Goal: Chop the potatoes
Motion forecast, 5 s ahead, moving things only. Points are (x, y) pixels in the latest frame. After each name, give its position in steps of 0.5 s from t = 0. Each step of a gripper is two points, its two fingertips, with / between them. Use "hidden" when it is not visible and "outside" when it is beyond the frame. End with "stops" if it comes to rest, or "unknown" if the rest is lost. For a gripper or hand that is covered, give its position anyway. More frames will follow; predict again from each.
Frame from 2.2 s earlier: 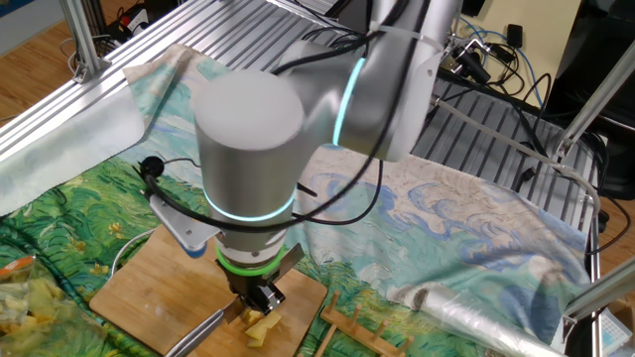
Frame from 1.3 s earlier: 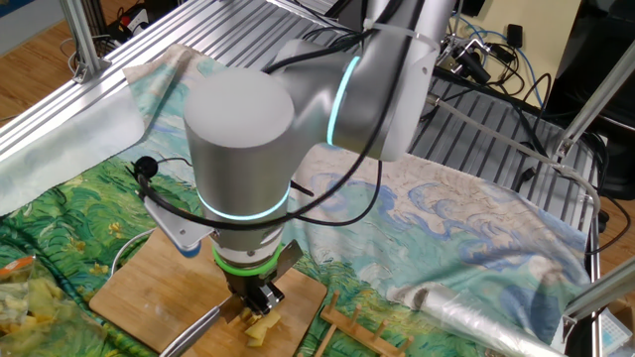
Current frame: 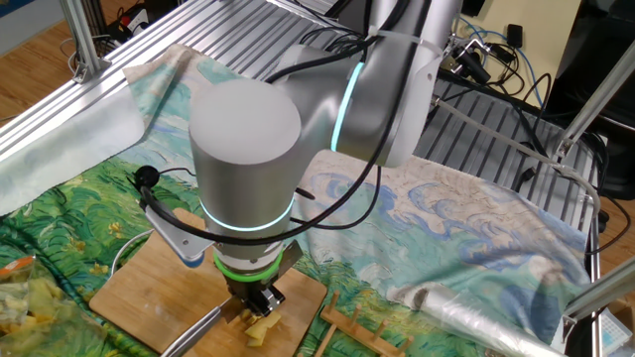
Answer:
gripper: (256, 306)/(248, 298) (254, 306)/(246, 298) (252, 303)/(244, 295) (251, 300)/(244, 292) (250, 295)/(243, 287) (250, 294)/(243, 286) (247, 289)/(246, 289) (247, 290)/(246, 290) (249, 288)/(248, 288) (244, 282)/(244, 282) (247, 292)/(247, 291)

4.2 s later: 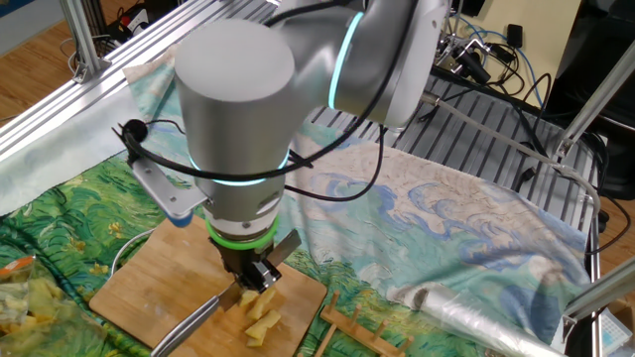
steel kitchen knife: (229, 295) (230, 301) (231, 308) (232, 312) (234, 311) (234, 310) (234, 309) (234, 307) (235, 307) (236, 300) (244, 297)
peeled potato chunk: (255, 298) (255, 305) (255, 311) (255, 315) (256, 314) (257, 313) (258, 311) (258, 308) (259, 307) (262, 298) (269, 299)
gripper: (246, 283)/(246, 283) (245, 283)/(244, 283) (246, 309)/(246, 308) (244, 309)/(244, 308) (246, 306)/(245, 306) (252, 311)/(246, 303) (263, 306)/(249, 289) (258, 292)/(253, 286) (256, 289)/(256, 288) (256, 285)/(256, 284) (270, 289)/(270, 289)

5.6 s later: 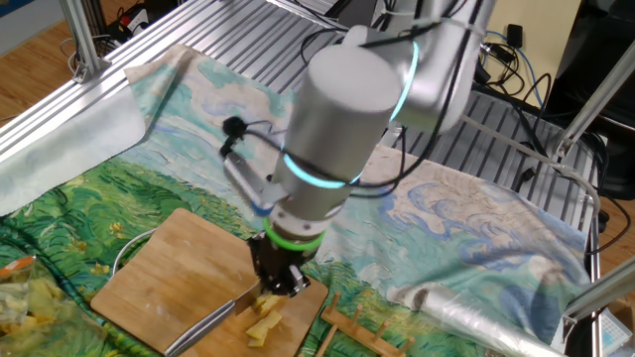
steel kitchen knife: (245, 299) (243, 304) (235, 314) (230, 319) (230, 319) (227, 317) (225, 317) (231, 321) (232, 321) (237, 311) (241, 306)
peeled potato chunk: (269, 302) (267, 304) (261, 313) (258, 316) (258, 316) (258, 315) (258, 314) (258, 314) (259, 314) (261, 309) (264, 306)
gripper: (266, 290)/(265, 290) (264, 293)/(263, 293) (254, 303)/(254, 302) (249, 308)/(248, 308) (250, 308)/(249, 307) (250, 317)/(240, 306) (245, 323)/(232, 309) (240, 316)/(239, 315) (241, 315)/(240, 315) (245, 310)/(244, 310) (250, 305)/(250, 305)

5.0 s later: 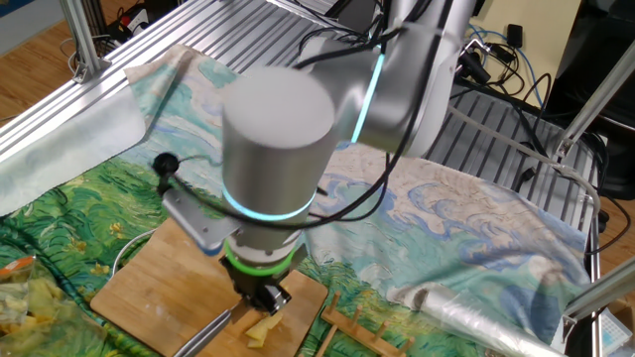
steel kitchen knife: (241, 306) (245, 300) (252, 289) (254, 292) (256, 294) (255, 295) stops
gripper: (251, 304)/(251, 303) (258, 296)/(257, 296) (265, 285)/(265, 285) (269, 285)/(268, 285) (269, 292)/(269, 291) (266, 297)/(265, 297) (266, 299)/(266, 298) (266, 296)/(266, 295) (263, 296)/(262, 296) stops

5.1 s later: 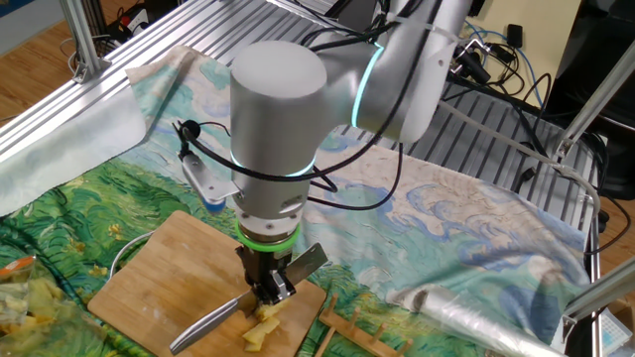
gripper: (263, 302)/(263, 301) (264, 305)/(263, 305) (262, 302)/(261, 301) (257, 297)/(256, 296) (256, 287)/(256, 287) (256, 283)/(256, 282) (256, 288)/(256, 288) (257, 297)/(257, 296) stops

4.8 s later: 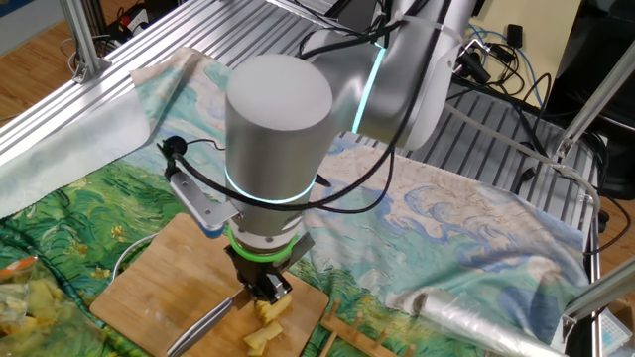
gripper: (254, 293)/(254, 293) (248, 296)/(248, 296) (248, 298)/(248, 298) (249, 304)/(248, 304) (248, 303)/(248, 303) (251, 299)/(251, 299) (256, 293)/(255, 293) (258, 293)/(257, 293) (259, 292)/(258, 292) (260, 294)/(259, 293) (259, 307)/(258, 307)

